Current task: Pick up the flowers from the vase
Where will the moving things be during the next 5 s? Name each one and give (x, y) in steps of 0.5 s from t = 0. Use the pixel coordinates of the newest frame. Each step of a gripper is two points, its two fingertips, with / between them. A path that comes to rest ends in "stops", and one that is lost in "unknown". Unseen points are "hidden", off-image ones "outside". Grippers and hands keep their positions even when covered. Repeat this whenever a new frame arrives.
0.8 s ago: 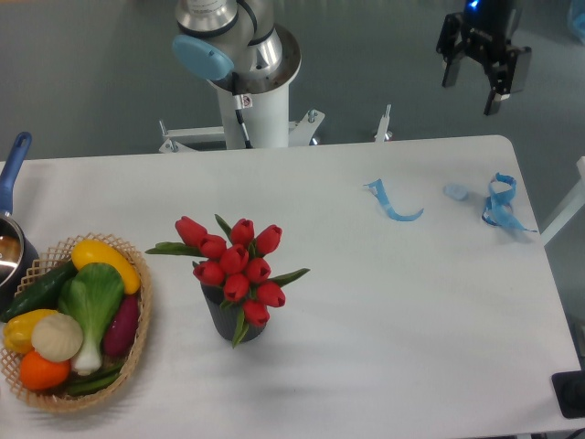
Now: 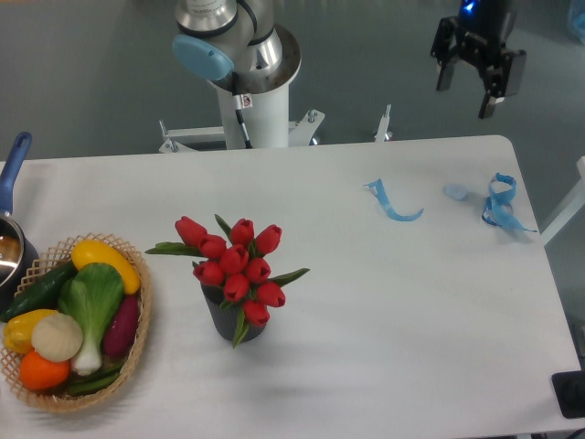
red tulip bouquet: (235, 269) (235, 269) (235, 269) (235, 269) (235, 269) (235, 269) (235, 269) (234, 271) (236, 271) (231, 249) (227, 226)
gripper: (485, 113)/(445, 88) (451, 139)/(404, 115) (387, 184)/(338, 155) (336, 234)/(292, 199) (298, 269)/(259, 228) (270, 283)/(235, 240) (254, 293)/(221, 249) (245, 290)/(226, 265) (246, 285)/(232, 269) (234, 266)/(217, 248) (237, 251)/(216, 233)

